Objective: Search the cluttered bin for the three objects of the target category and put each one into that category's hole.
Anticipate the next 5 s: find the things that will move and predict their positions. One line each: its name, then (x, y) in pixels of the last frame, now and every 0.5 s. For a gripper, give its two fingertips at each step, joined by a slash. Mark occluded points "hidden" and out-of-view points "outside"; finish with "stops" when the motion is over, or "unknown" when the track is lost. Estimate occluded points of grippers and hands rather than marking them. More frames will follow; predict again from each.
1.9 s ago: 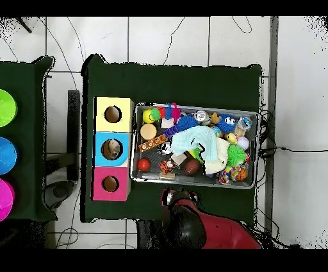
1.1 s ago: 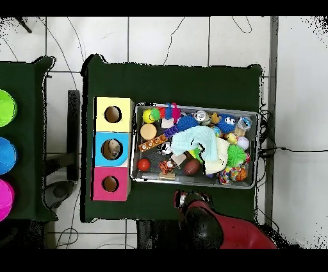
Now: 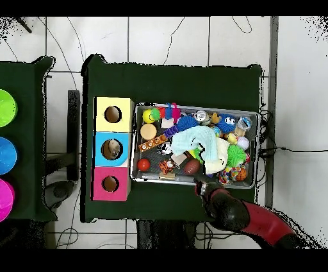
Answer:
gripper: (199, 181)/(208, 182) (200, 174)/(209, 175) (200, 167)/(210, 168) (206, 166)/(215, 168) (209, 162)/(218, 165) (210, 162)/(218, 166) (205, 161)/(213, 166) (203, 159)/(210, 164) (191, 163)/(199, 168) (198, 165)/(206, 169) (208, 168)/(217, 172)

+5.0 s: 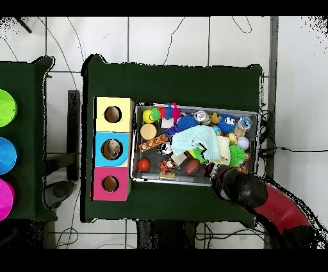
light blue cloth: (196, 141) (195, 138) (196, 136) (197, 136) (197, 137) (198, 137) (200, 139) (197, 142) (175, 150) (153, 154) (150, 151)
pale yellow cloth: (220, 153) (219, 153) (219, 151) (219, 151) (219, 150) (220, 151) (219, 152) (210, 151) (180, 156) (159, 160) (155, 160)
gripper: (209, 166)/(218, 170) (208, 148)/(217, 152) (207, 140)/(216, 143) (210, 138)/(215, 139) (214, 139)/(214, 139) (215, 141)/(216, 141) (221, 146)/(221, 146) (207, 151)/(207, 151) (178, 161)/(179, 161) (152, 170)/(152, 170) (151, 165)/(151, 165)

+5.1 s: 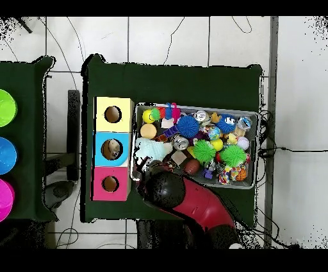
light blue cloth: (151, 150) (160, 149) (161, 150) (169, 161) (181, 174) (191, 168) (194, 156) (186, 148) (169, 149) (162, 149) (164, 146)
pale yellow cloth: (155, 160) (163, 162) (163, 163) (168, 173) (177, 187) (188, 183) (190, 170) (182, 161) (167, 161) (162, 161) (166, 159)
gripper: (154, 164)/(155, 164) (174, 164)/(174, 164) (174, 168)/(174, 168) (176, 183)/(176, 183) (187, 194)/(187, 194) (201, 187)/(201, 187) (201, 176)/(201, 176) (188, 163)/(188, 164) (169, 168)/(169, 168) (163, 163)/(163, 164) (171, 157)/(171, 158)

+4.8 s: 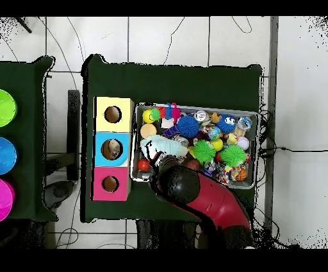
light blue cloth: (164, 147) (164, 146) (159, 146) (155, 147) (153, 148) stops
gripper: (167, 159)/(167, 160) (172, 157)/(172, 157) (163, 156)/(163, 156) (154, 159)/(154, 159) (151, 160)/(159, 165) (153, 161)/(162, 166) (153, 177)/(163, 183) (170, 170)/(181, 175) (201, 147)/(213, 151) (218, 128)/(231, 130) (217, 119)/(231, 120)

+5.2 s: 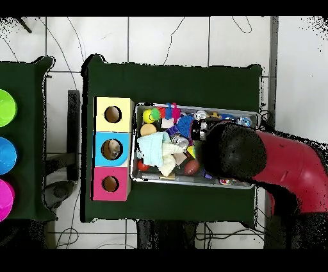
gripper: (202, 127)/(216, 127) (196, 139)/(210, 140) (223, 143)/(236, 146) (225, 149)/(236, 152) (219, 145)/(229, 147) (223, 135)/(233, 137) (227, 113)/(238, 113) (225, 89)/(235, 88) (239, 87)/(249, 87) (255, 96)/(264, 96) (262, 104)/(272, 104)

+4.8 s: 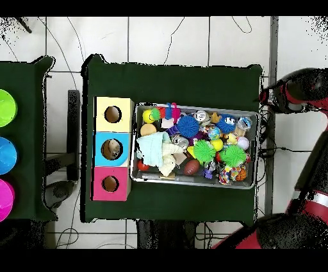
gripper: (261, 102)/(271, 103) (259, 103)/(270, 102) (241, 106)/(252, 104) (230, 116)/(241, 114) (229, 109)/(240, 107) (226, 105)/(236, 103) (231, 108)/(241, 106) (236, 107)/(246, 105) (238, 102)/(248, 100) (237, 99)/(247, 98) (238, 102)/(248, 101)

